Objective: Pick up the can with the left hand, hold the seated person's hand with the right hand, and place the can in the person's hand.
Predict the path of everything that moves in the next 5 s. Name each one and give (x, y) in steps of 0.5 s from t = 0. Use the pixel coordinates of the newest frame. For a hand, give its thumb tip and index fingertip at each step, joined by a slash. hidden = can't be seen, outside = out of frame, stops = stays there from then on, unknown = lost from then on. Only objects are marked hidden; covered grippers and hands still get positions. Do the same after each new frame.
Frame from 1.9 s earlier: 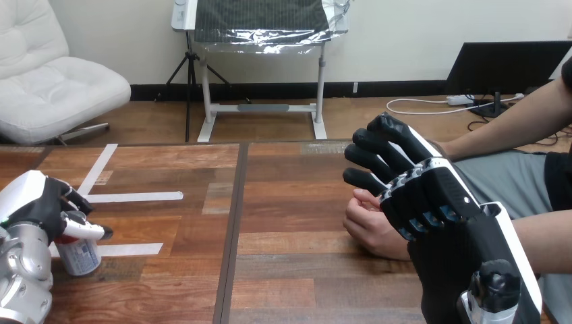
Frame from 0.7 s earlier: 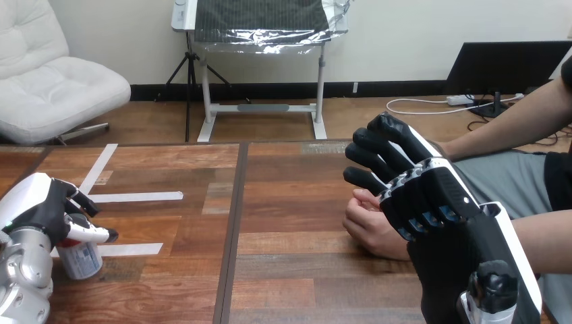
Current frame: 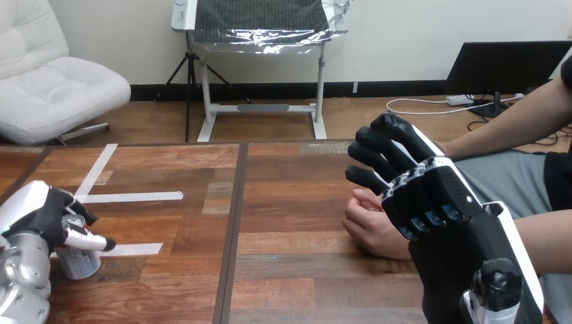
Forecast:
left robot hand: (114, 245)/(96, 220) (115, 251)/(96, 218) (118, 252)/(90, 209) (123, 245)/(87, 202) (125, 243)/(84, 203) (122, 249)/(82, 209) (117, 245)/(80, 199) (113, 246)/(76, 198) (108, 249)/(71, 200) (106, 257)/(67, 207) (104, 261)/(65, 211)

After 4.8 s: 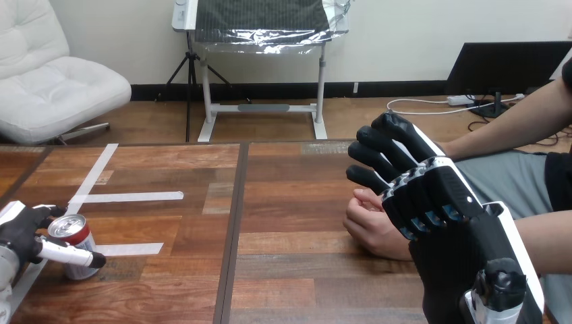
left robot hand: (105, 261)/(65, 211) (103, 260)/(65, 211) (101, 258)/(64, 210) (99, 261)/(63, 213) (97, 265)/(61, 217) (95, 269)/(59, 220) stops

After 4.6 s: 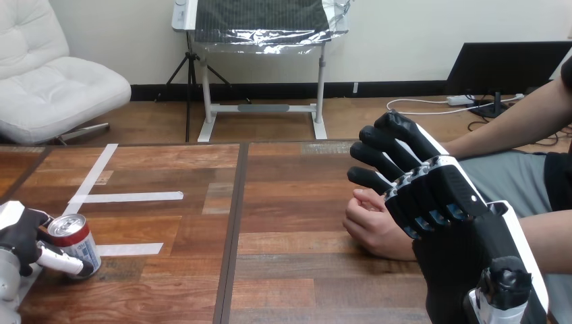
robot's left hand: (53, 253) (54, 254) (54, 256) (54, 256) (54, 253) (54, 256) (56, 257) (57, 256) (57, 255) (62, 252) (64, 250)

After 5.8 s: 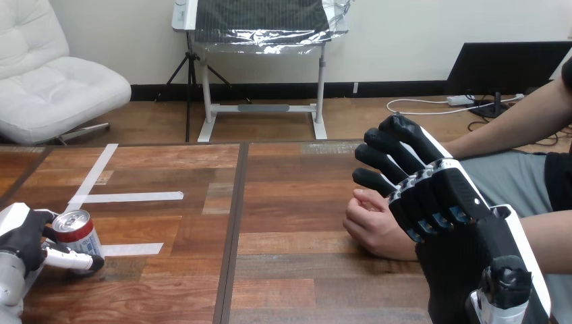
left robot hand: (104, 263)/(63, 220) (104, 262)/(63, 219) (103, 261)/(63, 218) (102, 259)/(63, 215) (103, 254)/(68, 213) (105, 250)/(72, 211) (106, 247)/(75, 211) stops

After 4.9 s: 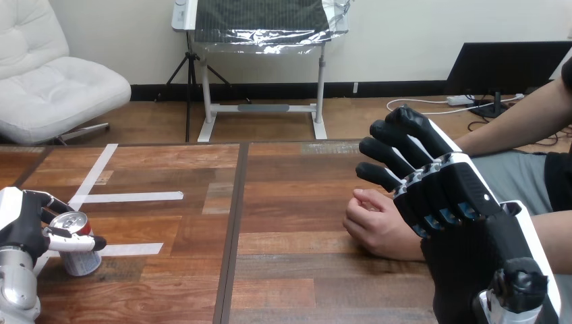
red and silver can: (75, 244) (77, 243) (80, 242) (85, 236) (97, 224) (114, 207) (134, 190) (153, 173) (159, 166) (161, 167) (165, 165)
left robot hand: (105, 243)/(75, 214) (107, 242)/(77, 212) (109, 241)/(80, 211) (116, 235)/(87, 206) (128, 223)/(101, 193) (146, 209)/(118, 176) (165, 196)/(137, 157) (184, 182)/(157, 138) (189, 173)/(165, 131) (192, 175)/(168, 133) (196, 174)/(172, 131)
right robot hand: (521, 264)/(393, 114) (517, 264)/(393, 113) (513, 263)/(393, 113) (465, 251)/(386, 118) (413, 233)/(384, 115) (397, 221)/(387, 108) (392, 211)/(391, 102) (388, 202)/(395, 96) (396, 201)/(399, 101) (408, 218)/(404, 128) (417, 234)/(411, 151)

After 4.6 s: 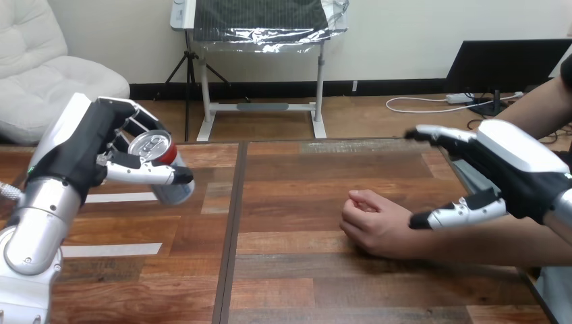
red and silver can: (162, 167) (166, 165) (170, 162) (172, 168) (171, 173) (171, 173) (173, 171) (173, 171) (171, 167) (169, 166) (167, 165)
left robot hand: (192, 175)/(169, 133) (197, 174)/(173, 131) (201, 172)/(177, 128) (202, 179)/(178, 133) (201, 183)/(178, 138) (202, 183)/(179, 138) (204, 182)/(180, 136) (205, 181)/(181, 135) (201, 179)/(179, 132) stops
right robot hand: (410, 222)/(405, 134) (419, 237)/(413, 155) (427, 252)/(421, 176) (430, 260)/(422, 186) (435, 265)/(423, 189) (442, 268)/(423, 192) (446, 269)/(423, 192) (444, 269)/(421, 194) (443, 270)/(421, 200) (446, 272)/(424, 206) (448, 274)/(427, 212)

